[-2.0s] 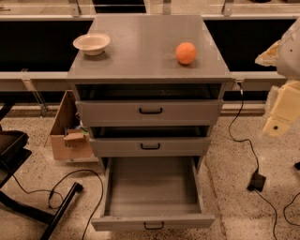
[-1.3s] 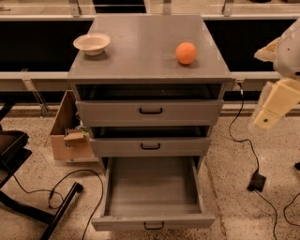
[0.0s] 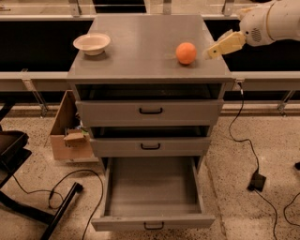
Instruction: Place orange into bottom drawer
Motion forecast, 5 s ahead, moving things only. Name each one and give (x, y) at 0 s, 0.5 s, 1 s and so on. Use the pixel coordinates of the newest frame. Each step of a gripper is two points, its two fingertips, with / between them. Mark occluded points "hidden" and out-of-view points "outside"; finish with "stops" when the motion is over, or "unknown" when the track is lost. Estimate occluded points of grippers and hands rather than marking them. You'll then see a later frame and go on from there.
robot gripper: (204, 57)/(206, 50) (199, 55)/(203, 49) (193, 49)/(197, 44) (187, 47)/(191, 42) (176, 47)/(180, 42) (166, 49)/(170, 44) (162, 53)/(166, 49) (163, 58)/(168, 53) (167, 58)/(171, 53) (169, 59)/(174, 53) (170, 59)/(174, 53)

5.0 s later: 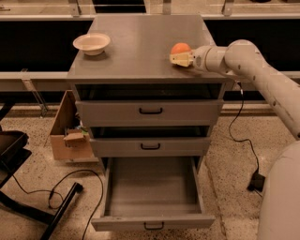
orange: (181, 53) (192, 55) (210, 67) (211, 107) (210, 151) (210, 155) (209, 156) (198, 166) (187, 174) (171, 179) (159, 189)
robot gripper: (170, 59)/(174, 53) (180, 61)/(184, 54) (197, 74)/(201, 66) (198, 115)/(202, 106) (199, 158)/(202, 149) (198, 161)/(201, 153) (198, 162)/(201, 154) (187, 170)/(189, 163) (177, 177)/(180, 171) (161, 180)/(164, 176) (150, 189)/(153, 185)

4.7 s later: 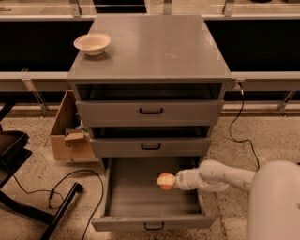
orange: (166, 181) (155, 193) (149, 200) (146, 205) (143, 209) (146, 207) (148, 205) (147, 204) stops
robot gripper: (157, 182)/(159, 177) (147, 193)/(149, 189) (142, 196)/(145, 194) (140, 196)/(143, 195) (138, 195)/(141, 196) (142, 189)/(145, 190) (146, 182)/(149, 184) (148, 177)/(150, 176) (148, 171)/(151, 169) (152, 161)/(154, 159) (154, 157)/(157, 154)

